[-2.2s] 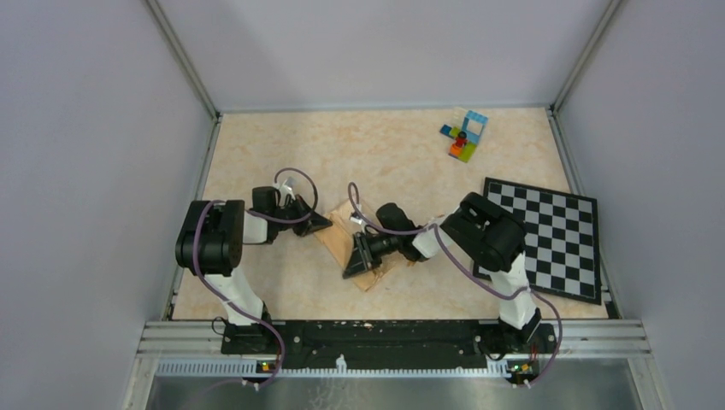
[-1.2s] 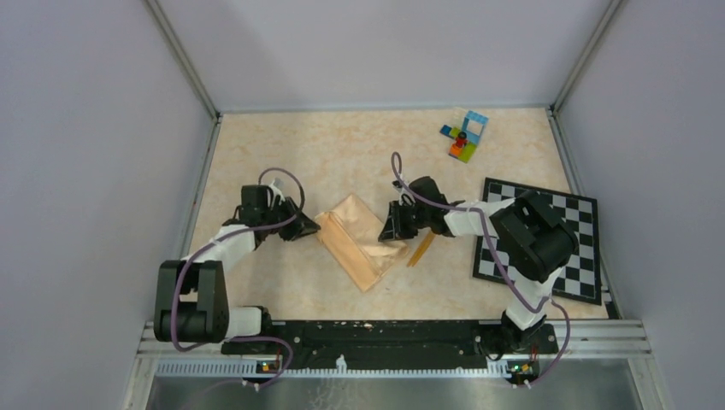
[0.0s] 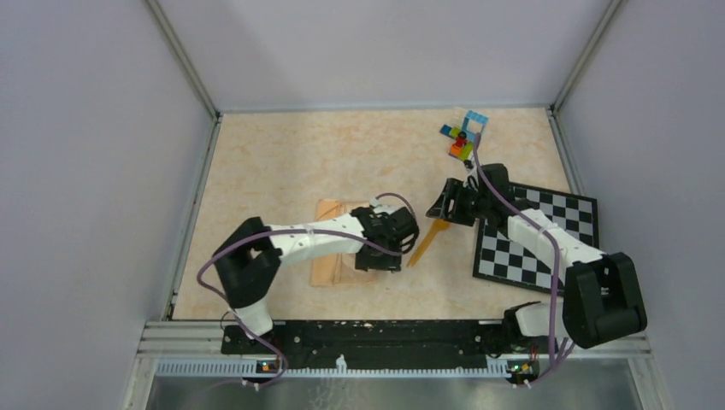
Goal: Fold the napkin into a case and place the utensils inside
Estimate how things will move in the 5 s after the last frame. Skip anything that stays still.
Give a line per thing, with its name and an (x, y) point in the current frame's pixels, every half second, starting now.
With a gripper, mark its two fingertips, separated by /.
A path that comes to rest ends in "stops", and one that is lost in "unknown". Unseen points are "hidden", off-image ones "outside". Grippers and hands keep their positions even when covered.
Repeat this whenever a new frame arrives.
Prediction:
robot's left gripper: (368, 268)/(390, 269) (367, 276)/(382, 278) (368, 276)/(368, 276) (369, 268)/(369, 268) (368, 270)/(368, 270) (369, 269)/(369, 269) (371, 271)/(371, 271) (362, 239)/(373, 236) (338, 208)/(338, 208) stops
robot's right gripper: (428, 214)/(443, 218) (428, 222)/(442, 225) (420, 226)/(435, 228) (376, 239)/(388, 244) (365, 229)/(373, 234) (367, 222)/(371, 226) (368, 220)/(370, 220) (370, 216)/(370, 216) (371, 216)/(371, 216) (355, 207)/(355, 207) (333, 214)/(333, 214)

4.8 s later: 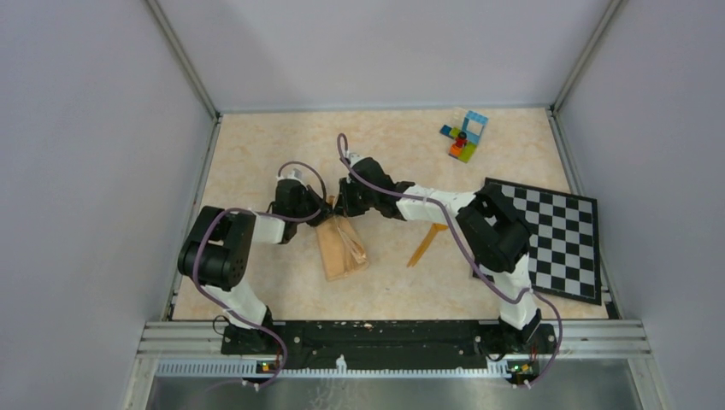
peach cloth napkin: (341, 241) (338, 241) (337, 240) (332, 241) (330, 241) stops
robot's left gripper: (338, 209)/(338, 209) (328, 209)/(330, 207) (319, 230)/(319, 229) (319, 231)/(319, 231) (301, 219)/(302, 218) (307, 234)/(307, 234) (307, 234)/(307, 234) (307, 234)/(307, 234) (301, 239)/(307, 233) (312, 243)/(319, 237) (314, 240)/(315, 239)
robot's right gripper: (335, 211)/(335, 211) (332, 216)/(332, 216) (332, 215)/(332, 215) (320, 225)/(320, 225) (317, 224)/(317, 224) (314, 223)/(314, 223) (311, 228)/(311, 228) (307, 228)/(307, 228) (309, 231)/(309, 231) (307, 230)/(307, 230) (306, 228)/(314, 229)

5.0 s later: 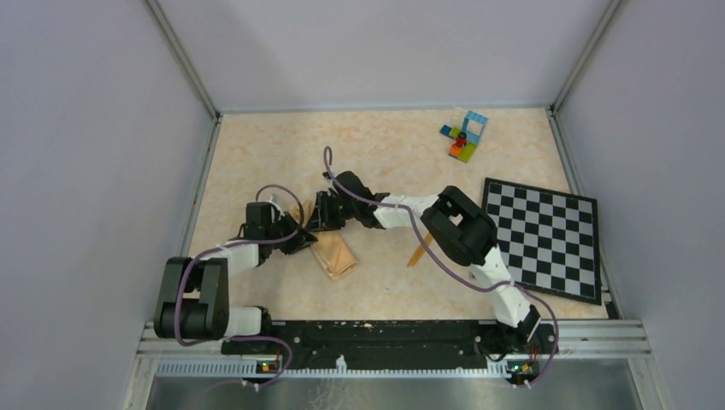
robot's left gripper: (314, 240)/(315, 239) (312, 243)/(316, 239) (272, 230)/(281, 220) (264, 227)/(272, 216) (263, 228)/(271, 217) (263, 228)/(271, 217) (259, 231)/(268, 218) (258, 234)/(267, 221) (268, 228)/(275, 219) (289, 216)/(294, 212) (273, 214)/(278, 210)
robot's right gripper: (306, 229)/(312, 230) (307, 217)/(315, 215) (306, 212)/(315, 208) (296, 218)/(305, 212) (297, 217)/(306, 212) (292, 221)/(302, 215) (292, 222)/(303, 215) (292, 217)/(293, 216) (296, 222)/(296, 222) (307, 210)/(307, 209) (301, 211)/(305, 209)

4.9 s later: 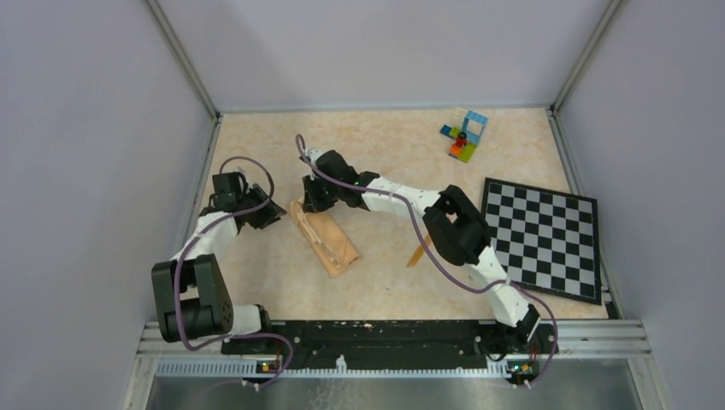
robot's left gripper: (279, 216)/(284, 211) (261, 220)/(266, 215) (257, 226)/(262, 220) (258, 226)/(262, 220) (270, 225)/(275, 219) (293, 216)/(299, 213) (300, 209)/(305, 208) (300, 207)/(307, 206) (303, 203)/(303, 203) (299, 196)/(305, 195) (299, 207)/(306, 207)
robot's right gripper: (303, 210)/(305, 209) (291, 223)/(300, 215) (298, 227)/(306, 219) (300, 222)/(302, 220) (305, 221)/(305, 221) (309, 211)/(309, 211) stops

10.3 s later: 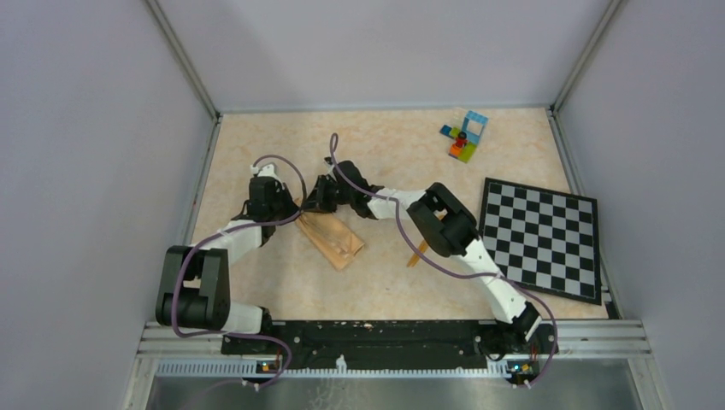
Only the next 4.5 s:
robot's left gripper: (300, 209)/(300, 209) (296, 209)/(296, 209) (297, 211)/(297, 211) (296, 211)/(296, 211) (295, 211)/(295, 211) (293, 215)/(299, 213) (277, 226)/(288, 218) (276, 234)/(285, 224) (283, 223)/(289, 216) (287, 224)/(293, 217)
robot's right gripper: (300, 209)/(301, 210) (298, 216)/(300, 216) (307, 213)/(307, 213) (298, 210)/(298, 210) (290, 217)/(291, 217) (312, 214)/(315, 214) (332, 220)/(336, 217) (312, 215)/(312, 215) (299, 223)/(299, 223) (285, 216)/(285, 216)

